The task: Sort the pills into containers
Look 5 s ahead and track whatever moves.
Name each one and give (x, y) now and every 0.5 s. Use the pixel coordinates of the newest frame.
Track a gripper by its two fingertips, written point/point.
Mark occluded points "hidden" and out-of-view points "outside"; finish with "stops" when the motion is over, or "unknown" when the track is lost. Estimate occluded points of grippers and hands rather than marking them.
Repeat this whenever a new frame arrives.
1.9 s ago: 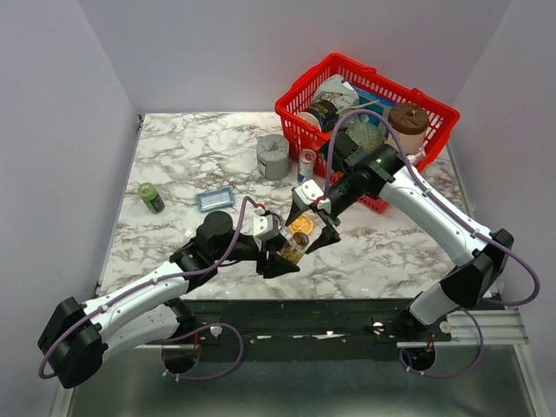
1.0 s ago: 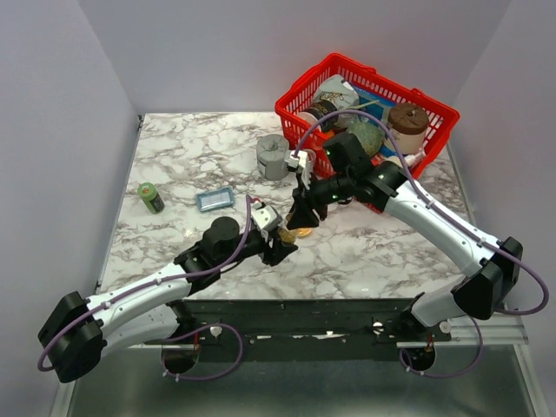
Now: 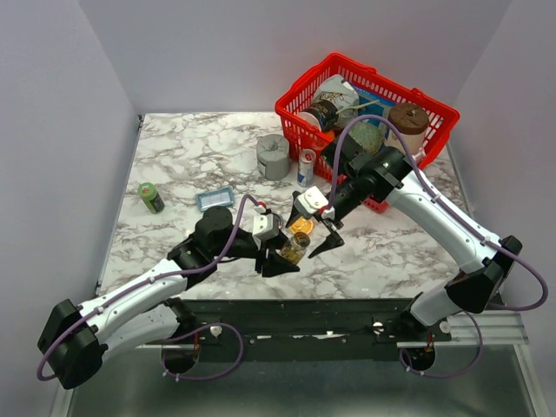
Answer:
clear pill bottle with yellow pills: (295, 248) (291, 242) (284, 230) (281, 225) (294, 248) (288, 242) (285, 230) (288, 237) (290, 243) stops
robot's left gripper: (300, 251)/(301, 268) (298, 249)/(300, 266) (284, 228)/(295, 241) (286, 227)/(294, 242) (299, 251)/(300, 269) (296, 248)/(298, 265) (286, 225)/(296, 237) (293, 242)/(297, 258) (296, 246)/(299, 263) (294, 243)/(298, 259) (289, 242)/(295, 257)
robot's right gripper: (308, 257)/(287, 228) (302, 249)/(293, 236) (285, 227)/(288, 216) (307, 240)/(295, 204) (305, 255)/(287, 230) (297, 249)/(289, 235) (281, 230)/(287, 208) (306, 246)/(290, 210) (303, 251)/(290, 230) (293, 242)/(288, 228) (287, 239)/(285, 226)

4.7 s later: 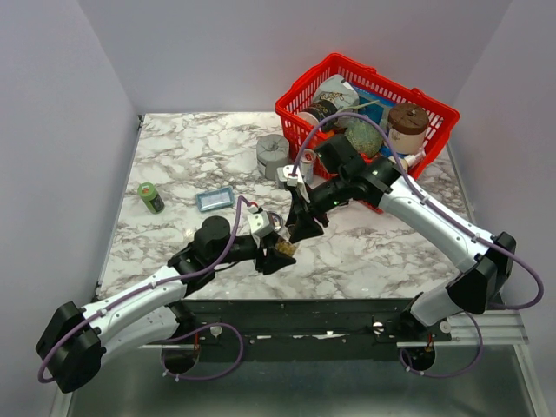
clear pill bottle with yellow pills: (288, 242) (293, 241) (316, 238) (367, 234) (410, 231) (422, 229) stops
robot's left gripper: (291, 243)/(296, 258) (285, 230)/(296, 255) (266, 215)/(283, 241) (235, 205)/(261, 222) (231, 205)/(257, 222) (231, 205)/(257, 222) (231, 205)/(257, 222) (234, 207)/(260, 223) (255, 236)/(274, 242) (272, 245)/(274, 245) (284, 239)/(285, 239)
robot's right gripper: (289, 241)/(286, 228) (289, 239)/(288, 226) (313, 232)/(315, 220) (368, 231)/(376, 220) (414, 226)/(425, 218) (422, 223)/(433, 216) (419, 222)/(430, 215) (414, 227)/(432, 214) (366, 221)/(368, 213) (329, 203)/(330, 200) (312, 208)/(313, 205)

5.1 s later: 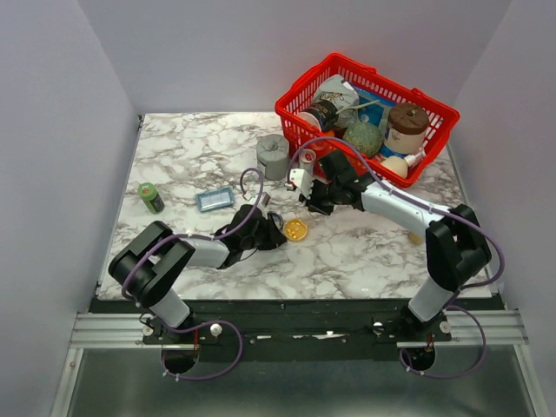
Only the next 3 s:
robot's left gripper: (285, 238)/(287, 238) (289, 236)/(290, 236) (289, 237)/(290, 237) (275, 235)/(279, 235) (237, 215)/(258, 215) (208, 183)/(238, 189) (198, 174)/(230, 184)
robot's right gripper: (309, 210)/(310, 207) (303, 218)/(304, 215) (296, 229)/(297, 227) (291, 219)/(292, 217) (293, 223)/(295, 220) (315, 192)/(327, 156) (353, 146)/(384, 120)

